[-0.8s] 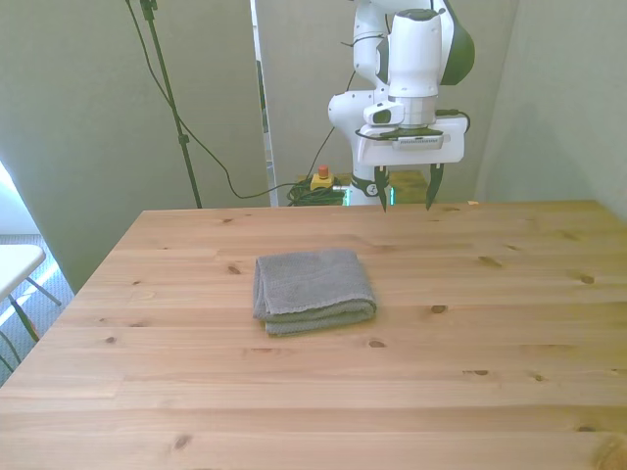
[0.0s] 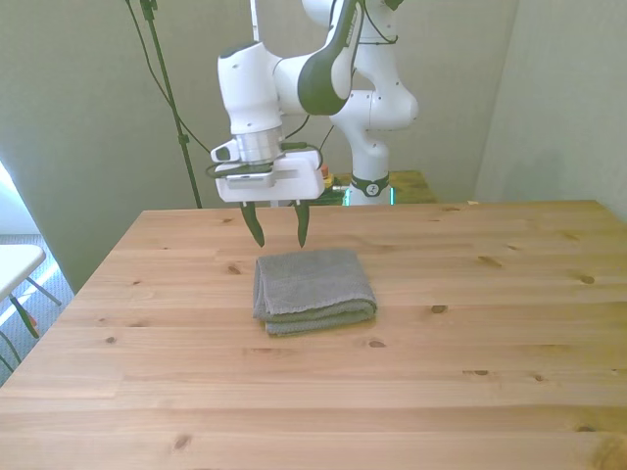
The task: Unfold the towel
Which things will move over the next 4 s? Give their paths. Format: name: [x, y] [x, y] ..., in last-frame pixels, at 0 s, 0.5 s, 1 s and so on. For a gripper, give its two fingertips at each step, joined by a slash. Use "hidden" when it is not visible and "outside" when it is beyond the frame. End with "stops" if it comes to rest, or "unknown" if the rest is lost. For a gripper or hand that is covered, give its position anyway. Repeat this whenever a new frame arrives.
grey towel: [313, 290] [313, 290] [313, 290] [316, 290] [329, 288] [342, 287] [365, 283] [372, 277] [372, 282]
robot gripper: [262, 247]/[302, 248] [252, 262]/[291, 262] [250, 271]/[283, 271] [268, 268]/[289, 268] [318, 255]/[334, 254] [368, 242]/[379, 240] [416, 231]/[423, 227] [434, 220]/[440, 215] [442, 220]/[449, 210]

